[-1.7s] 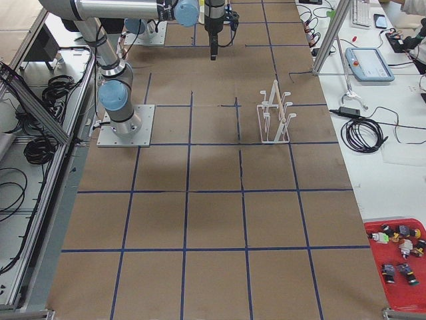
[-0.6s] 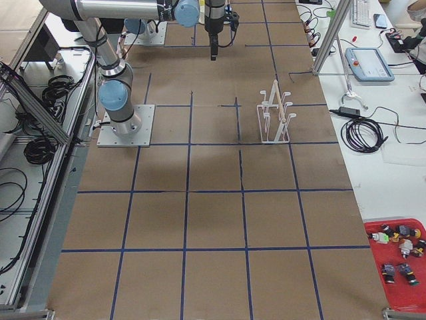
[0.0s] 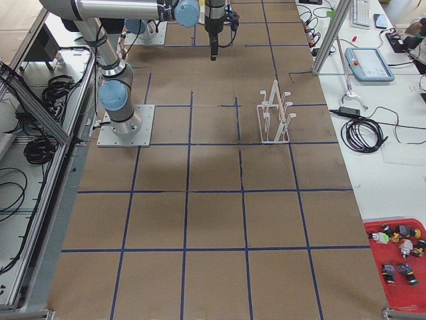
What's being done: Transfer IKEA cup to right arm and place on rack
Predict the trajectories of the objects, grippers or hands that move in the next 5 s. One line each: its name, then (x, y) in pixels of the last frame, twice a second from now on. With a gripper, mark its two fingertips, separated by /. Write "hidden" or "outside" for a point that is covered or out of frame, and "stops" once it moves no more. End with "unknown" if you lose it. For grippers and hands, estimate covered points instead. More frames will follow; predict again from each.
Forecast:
robot's left gripper: outside outside outside outside outside (227, 4)/(227, 11) (224, 10)/(224, 17) (223, 12)/(223, 19) (224, 12)/(224, 18) (224, 15)/(224, 16) (226, 7)/(226, 7)

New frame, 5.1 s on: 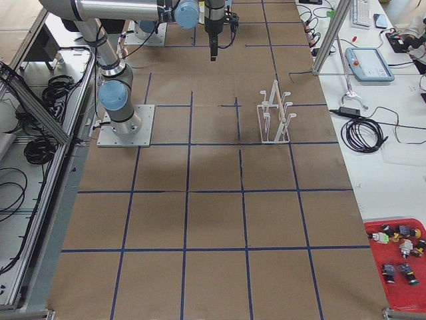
light blue cup: hidden hidden hidden hidden (261, 5) (259, 12) (258, 17) stops
robot's left gripper: (227, 2)/(227, 2) outside outside outside (259, 5)/(258, 5) (253, 15)/(253, 15) (254, 19)/(254, 19) stops
robot's right gripper: (212, 48)/(213, 61) (224, 37)/(224, 52) (241, 17)/(239, 36) (249, 4)/(243, 24) (254, 13)/(246, 31) (257, 21)/(248, 37) (265, 27)/(253, 40) (267, 26)/(256, 39) (267, 24)/(256, 37) (267, 21)/(256, 34) (268, 18)/(257, 32)

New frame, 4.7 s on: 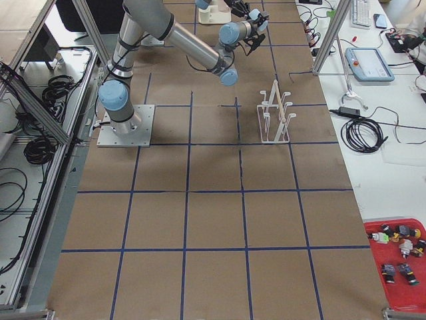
light blue cup: (258, 19) (258, 19) (258, 19) (258, 20) (258, 20) (260, 21) (263, 21) (266, 22) (277, 31) (289, 41) (291, 53)
robot's left gripper: (253, 21)/(253, 21) (253, 21)/(253, 21) (253, 21)/(252, 21) (253, 21)/(252, 21) (254, 20)/(253, 20) (257, 17)/(251, 20) (257, 11)/(248, 15) outside/(249, 4) outside outside outside
robot's right gripper: (268, 19)/(257, 33) (268, 18)/(257, 32) (267, 18)/(256, 31) (266, 18)/(256, 31) (265, 19)/(257, 29) (265, 18)/(257, 28) (265, 18)/(257, 28) (272, 19)/(264, 29) (280, 26)/(278, 39) (291, 38)/(295, 51) (299, 50)/(305, 61)

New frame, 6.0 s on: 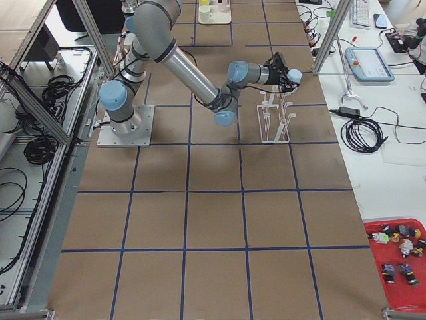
light blue cup: (293, 76) (292, 79) (292, 84) (289, 92) (287, 101) stops
robot's left gripper: outside/(220, 4) outside/(210, 0) outside outside/(206, 3) (206, 7)/(206, 14) (205, 13)/(205, 20) (205, 13)/(205, 20) (205, 17)/(205, 19) (208, 12)/(208, 12) outside outside
robot's right gripper: (295, 74)/(300, 85) (295, 78)/(300, 89) (294, 80)/(299, 91) (293, 80)/(298, 93) (291, 79)/(297, 95) (294, 71)/(301, 87) (289, 44)/(298, 60) (277, 16)/(285, 35) (277, 8)/(276, 29) (278, 12)/(271, 30) (277, 15)/(270, 32)

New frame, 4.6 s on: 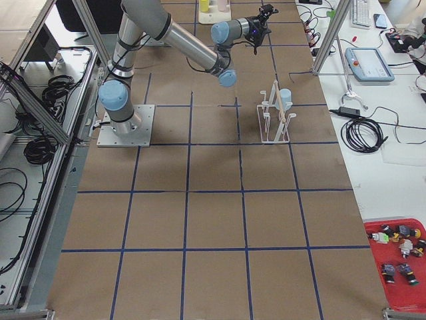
white cup: hidden hidden hidden (258, 1) (255, 5) (251, 9) (251, 12) (250, 16) (250, 18) stops
robot's left gripper: outside outside outside (257, 1)/(256, 1) (252, 6)/(251, 6) (248, 11)/(247, 11) (248, 19)/(247, 19) stops
robot's right gripper: (278, 13)/(271, 30) (277, 15)/(270, 32) (277, 16)/(269, 33) (277, 19)/(268, 35) (277, 21)/(268, 37) (273, 25)/(264, 41) (269, 22)/(259, 37) (268, 23)/(258, 38) (266, 27)/(255, 41) (265, 22)/(253, 36) (263, 21)/(251, 34)

